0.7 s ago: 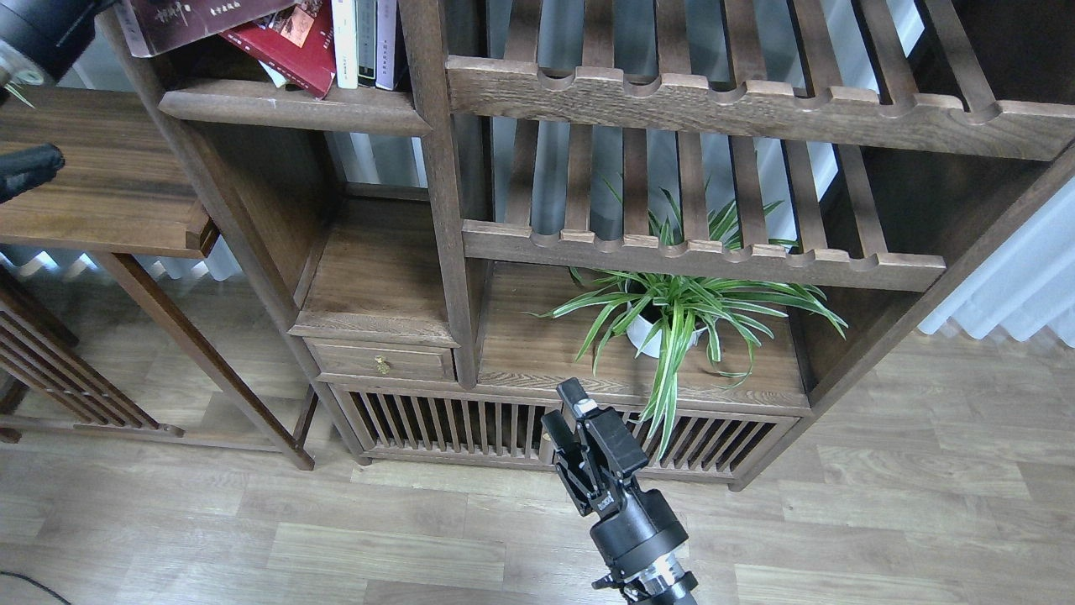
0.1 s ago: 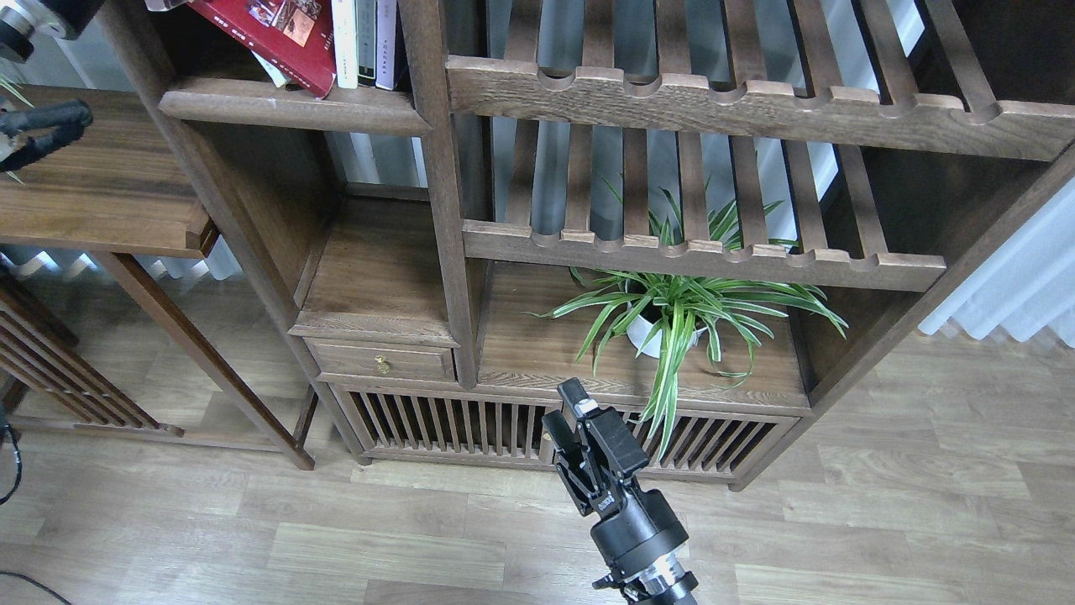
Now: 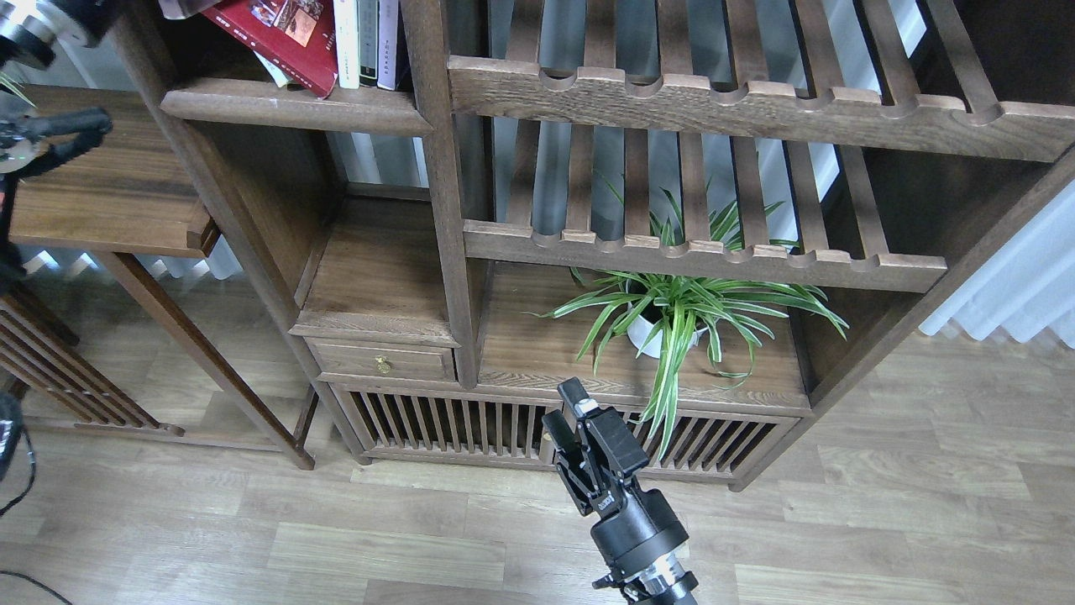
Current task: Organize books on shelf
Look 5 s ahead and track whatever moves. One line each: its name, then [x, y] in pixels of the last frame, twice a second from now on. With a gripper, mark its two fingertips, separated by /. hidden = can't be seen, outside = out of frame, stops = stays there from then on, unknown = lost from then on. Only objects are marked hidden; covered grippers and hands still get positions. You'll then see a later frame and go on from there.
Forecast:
dark maroon book: [191, 3] [200, 2] [220, 2] [242, 2] hidden [295, 8] stops
robot's left gripper: outside outside outside outside outside outside outside outside outside [417, 111]/[466, 181] [466, 206]/[506, 274]
robot's right gripper: [585, 386]/[527, 412] [586, 392]/[528, 419] [585, 398]/[527, 425] [587, 406]/[529, 433] [585, 408]/[528, 436] [586, 410]/[528, 438] [584, 416]/[527, 444] [583, 416]/[526, 445] [589, 376]/[528, 404] [583, 335]/[521, 364] [591, 268]/[524, 299]

